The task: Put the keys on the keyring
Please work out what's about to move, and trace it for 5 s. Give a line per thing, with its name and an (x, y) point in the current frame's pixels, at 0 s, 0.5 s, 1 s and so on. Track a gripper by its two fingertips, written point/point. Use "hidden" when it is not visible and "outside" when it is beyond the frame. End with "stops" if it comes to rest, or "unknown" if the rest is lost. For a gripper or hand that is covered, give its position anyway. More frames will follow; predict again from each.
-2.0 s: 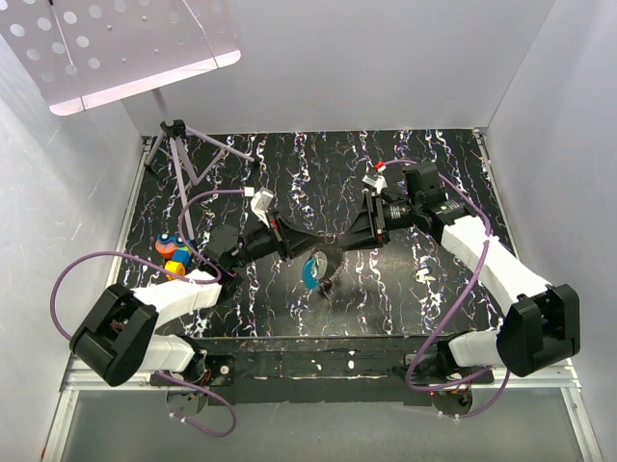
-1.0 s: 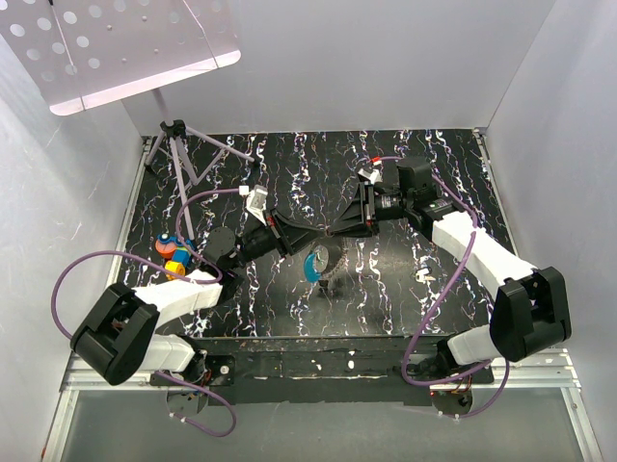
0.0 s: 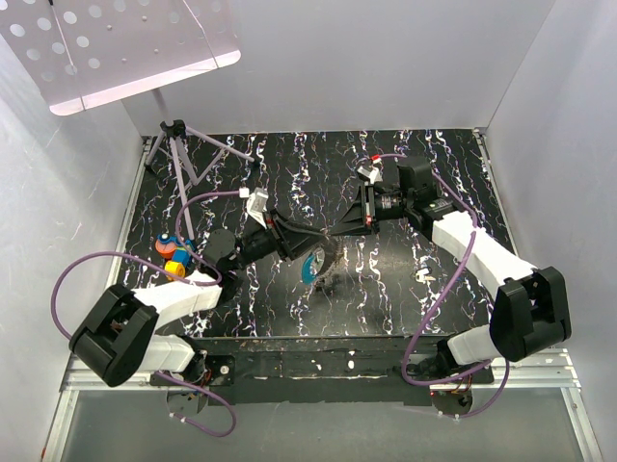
large metal keyring with blue grip and keys: (322, 261) (330, 236) (345, 250) (341, 264) (330, 268) (331, 270) (343, 266) (340, 272) (326, 277) (314, 271) (321, 276)
robot's left gripper: (322, 231)/(324, 235) (307, 225)/(314, 239) (308, 217)/(314, 228) (323, 224)/(325, 229) (337, 228)/(338, 233) (343, 236)/(343, 241) (347, 241)/(347, 241) (339, 241)/(339, 241) (326, 245)/(326, 245) (316, 245)/(316, 245) (319, 245)/(319, 245)
robot's right gripper: (331, 231)/(331, 231) (334, 215)/(334, 215) (347, 233)/(347, 233) (352, 239)/(352, 239) (346, 237)/(346, 237) (346, 239)/(346, 239) (346, 239)/(346, 239) (348, 232)/(348, 226) (346, 236)/(343, 221) (325, 233)/(322, 222) (318, 235)/(315, 225)

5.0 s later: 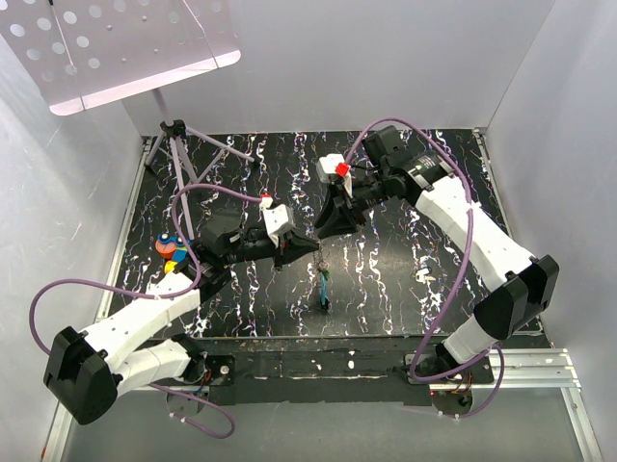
robot's left gripper: (319, 245)/(319, 245) (319, 244)/(319, 244) (318, 245)/(318, 245) (318, 244)/(318, 244) (306, 228)/(313, 247) (303, 225)/(309, 241) (326, 228)/(327, 239) (328, 233)/(329, 239) stops
robot's right gripper: (317, 237)/(314, 227) (317, 242)/(315, 235) (319, 246)/(317, 240) (318, 246)/(318, 246) (327, 245)/(327, 245) (337, 247)/(337, 247) (336, 246)/(336, 246) (334, 245)/(334, 245) stops

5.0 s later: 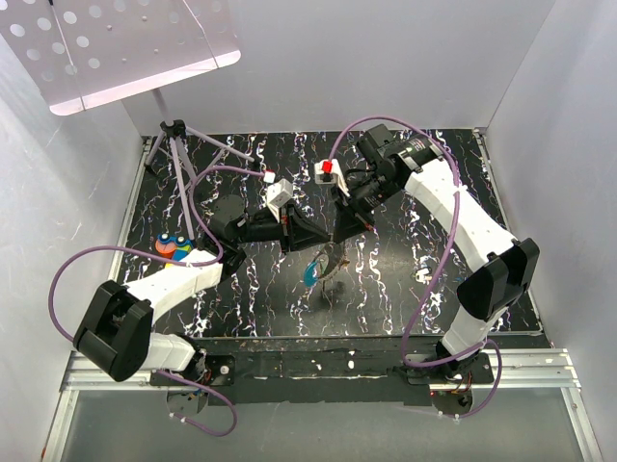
large metal keyring with blue grip and keys: (324, 265) (321, 264) (313, 259) (313, 261) (312, 264) (311, 267) (312, 267) (313, 266) (313, 264) (311, 267) (307, 266)
robot's left gripper: (330, 237)/(330, 237) (325, 234)/(325, 234) (313, 228)/(313, 228) (309, 236)/(309, 236) stops
robot's right gripper: (333, 241)/(333, 241) (331, 248)/(330, 240) (335, 238)/(332, 225) (318, 217)/(316, 210) (311, 237)/(308, 230) (311, 237)/(308, 230) (313, 236)/(310, 228) (314, 234)/(311, 226) (313, 237)/(311, 231) (313, 238)/(311, 235) (312, 240)/(311, 239)

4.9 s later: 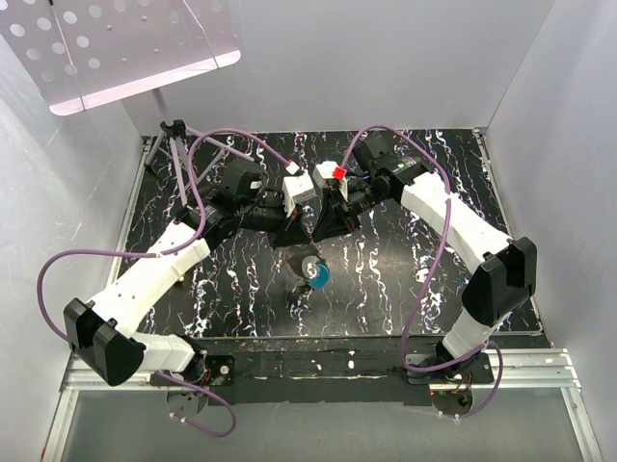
robot's left gripper: (311, 240)/(311, 240) (312, 243)/(312, 243) (304, 233)/(312, 248) (294, 228)/(304, 243) (300, 221)/(306, 230) (302, 223)/(306, 230) (309, 228)/(310, 231) (311, 232)/(311, 232) (301, 220)/(301, 220) (300, 236)/(300, 236) (302, 235)/(302, 235)
robot's right gripper: (312, 240)/(311, 238) (312, 242)/(312, 242) (315, 240)/(315, 240) (313, 231)/(313, 231) (313, 228)/(313, 228) (313, 228)/(313, 228) (313, 228)/(313, 228) (313, 230)/(313, 230) (318, 217)/(316, 204) (309, 219)/(306, 209) (302, 235)/(300, 229)

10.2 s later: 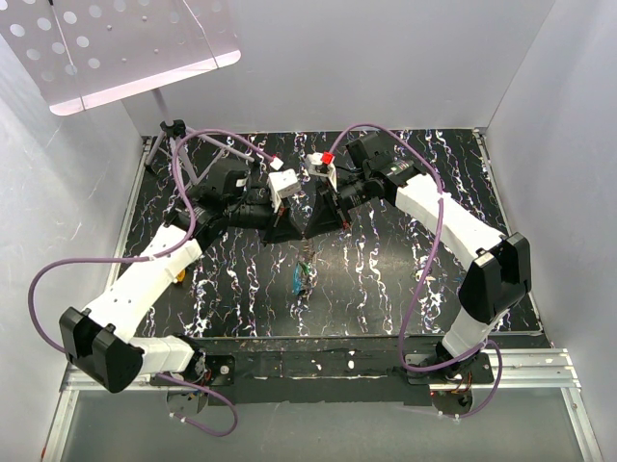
robot's left gripper: (303, 236)/(303, 236) (289, 226)/(298, 244) (284, 228)/(292, 248) (293, 227)/(296, 241) (300, 235)/(301, 244) (303, 242)/(304, 245) (305, 245)/(305, 246) (304, 244)/(304, 244) (298, 240)/(298, 240) (303, 235)/(303, 235) (306, 237)/(306, 237)
robot's right gripper: (304, 235)/(304, 235) (303, 239)/(303, 239) (307, 241)/(307, 241) (308, 242)/(308, 242) (308, 242)/(308, 242) (308, 242)/(308, 242) (308, 242)/(308, 242) (308, 241)/(308, 241) (316, 230)/(312, 219) (317, 231)/(313, 218) (310, 234)/(308, 226)

